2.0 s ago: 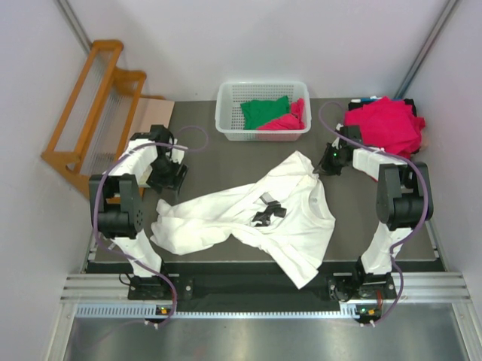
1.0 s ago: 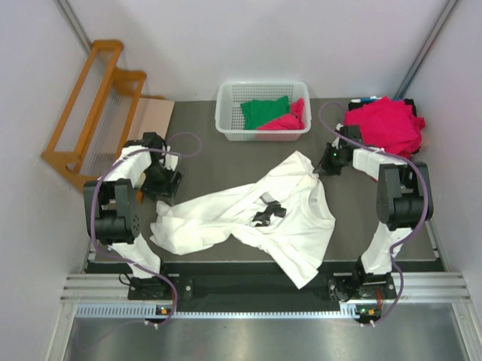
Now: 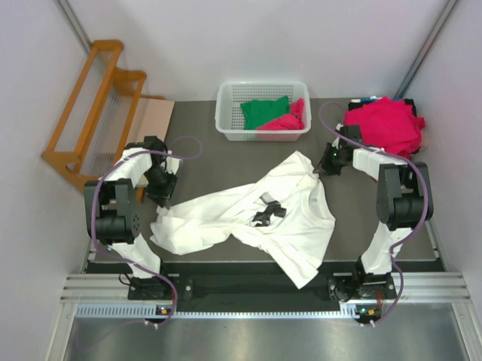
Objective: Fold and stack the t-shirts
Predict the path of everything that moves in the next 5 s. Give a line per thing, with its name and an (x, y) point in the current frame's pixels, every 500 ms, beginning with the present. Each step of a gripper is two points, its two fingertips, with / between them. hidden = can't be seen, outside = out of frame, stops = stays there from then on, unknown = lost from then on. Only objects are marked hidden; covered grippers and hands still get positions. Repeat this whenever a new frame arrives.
white t-shirt with robot arm print: (260, 217) (260, 217) (260, 217) (260, 217) (259, 213) (257, 201) (253, 150) (259, 192) (266, 216) (256, 215) (256, 215)
robot's left gripper: (164, 207)/(169, 208) (153, 206)/(166, 209) (166, 206)/(172, 207) (169, 205)/(169, 205) (158, 174)/(158, 174) (156, 168)/(156, 168) (140, 134)/(140, 134) (124, 137)/(124, 137) (158, 178)/(158, 178) (165, 178)/(165, 178) (150, 177)/(170, 178)
robot's right gripper: (315, 172)/(315, 172) (315, 172)/(315, 172) (315, 171)/(315, 171) (315, 171)/(315, 171) (315, 171)/(315, 171) (319, 150)/(319, 150) (351, 120)/(351, 120) (399, 135)/(399, 135) (332, 147)/(332, 147) (329, 146)/(329, 146) (326, 160)/(326, 160)

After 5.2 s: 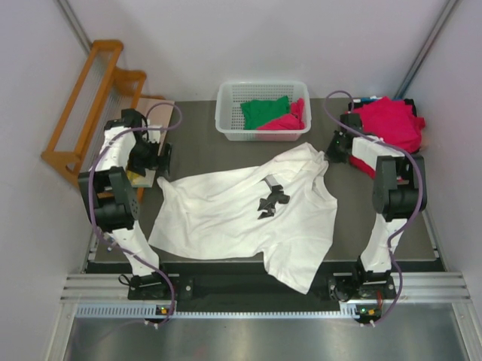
white t-shirt with robot arm print: (256, 215) (256, 215) (257, 214) (258, 213) (268, 209) (274, 206) stops
robot's left gripper: (147, 175)/(170, 176) (162, 209)/(183, 216) (166, 207)/(179, 209) (168, 209)/(182, 212) (166, 207)/(184, 211) (170, 198)/(186, 201) (185, 198)/(199, 201) (183, 199)/(196, 201) (186, 199)/(191, 200) stops
robot's right gripper: (327, 159)/(327, 159) (329, 156)/(329, 156) (330, 155)/(330, 155) (330, 154)/(330, 154) (353, 151)/(353, 151) (343, 155)/(343, 155) (341, 155)/(341, 155) (341, 157)/(341, 157) (341, 157)/(341, 157) (341, 157)/(341, 157) (338, 155)/(346, 159)

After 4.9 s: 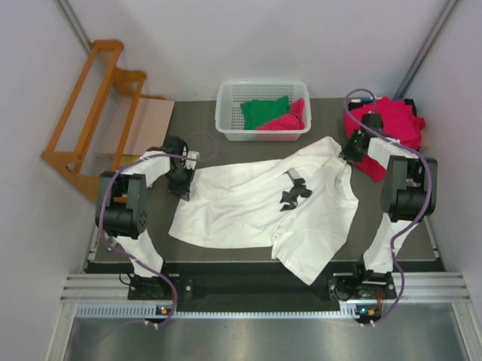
robot's left gripper: (188, 199)/(188, 199) (188, 199)/(188, 199) (187, 199)/(187, 199) (187, 199)/(187, 199) (187, 199)/(187, 199) (187, 199)/(187, 199) (187, 199)/(187, 199) (187, 200)/(187, 200) (187, 200)/(187, 200) (183, 176)/(183, 176) (174, 172)/(174, 172)
robot's right gripper: (340, 156)/(343, 158) (328, 145)/(338, 150) (312, 153)/(319, 156) (316, 156)/(324, 159) (320, 156)/(329, 160) (328, 157)/(337, 161) (326, 161)/(333, 164) (325, 152)/(331, 156) (326, 157)/(327, 157) (330, 142)/(330, 142) (336, 138)/(336, 138)

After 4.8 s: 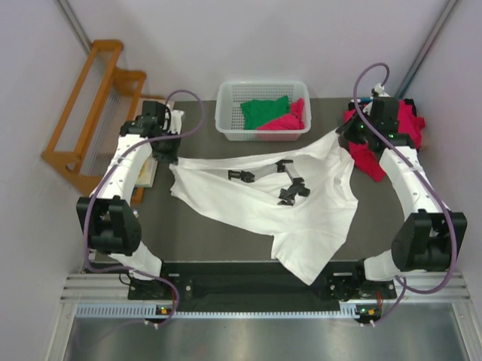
robot's left gripper: (176, 163)/(176, 163) (175, 182)/(175, 182) (176, 188)/(177, 188) (178, 191)/(179, 191) (177, 190)/(180, 191) (177, 198)/(183, 199) (177, 204)/(183, 205) (180, 207)/(185, 208) (182, 207)/(183, 207) (180, 194)/(180, 194) (178, 188)/(180, 188)
robot's right gripper: (338, 131)/(338, 131) (336, 140)/(336, 140) stops

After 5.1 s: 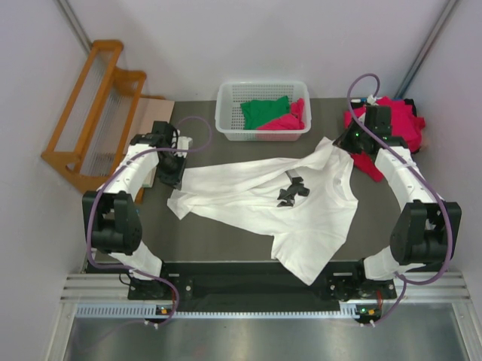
robot's left gripper: (177, 188)/(180, 189) (178, 192)/(181, 193) (183, 206)/(186, 207) (181, 205)/(186, 206) (181, 203)/(186, 205) (182, 205)/(184, 205) (183, 205)/(183, 205) (182, 188)/(182, 188) (177, 206)/(182, 207) stops

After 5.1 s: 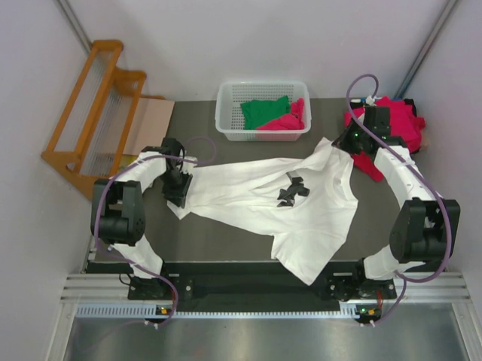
white t-shirt with robot arm print: (278, 201) (278, 201) (278, 201) (276, 200) (267, 191) (259, 182) (263, 198) (260, 209) (259, 201) (259, 203) (259, 208)
robot's left gripper: (180, 206)/(184, 207) (183, 201)/(186, 202) (184, 201)/(184, 201) (180, 179)/(180, 179) (156, 133)/(156, 133) (108, 121)/(108, 121) (96, 127)/(96, 127) (159, 149)/(159, 149) (167, 145)/(167, 145) (164, 148)/(164, 148) (165, 159)/(165, 159)
robot's right gripper: (334, 144)/(334, 144) (334, 145)/(334, 145) (333, 145)/(333, 145) (333, 145)/(333, 145) (344, 120)/(344, 120) (394, 125)/(394, 125) (472, 146)/(472, 146) (347, 132)/(347, 132) (341, 118)/(341, 118) (340, 148)/(340, 148) (334, 186)/(334, 186)

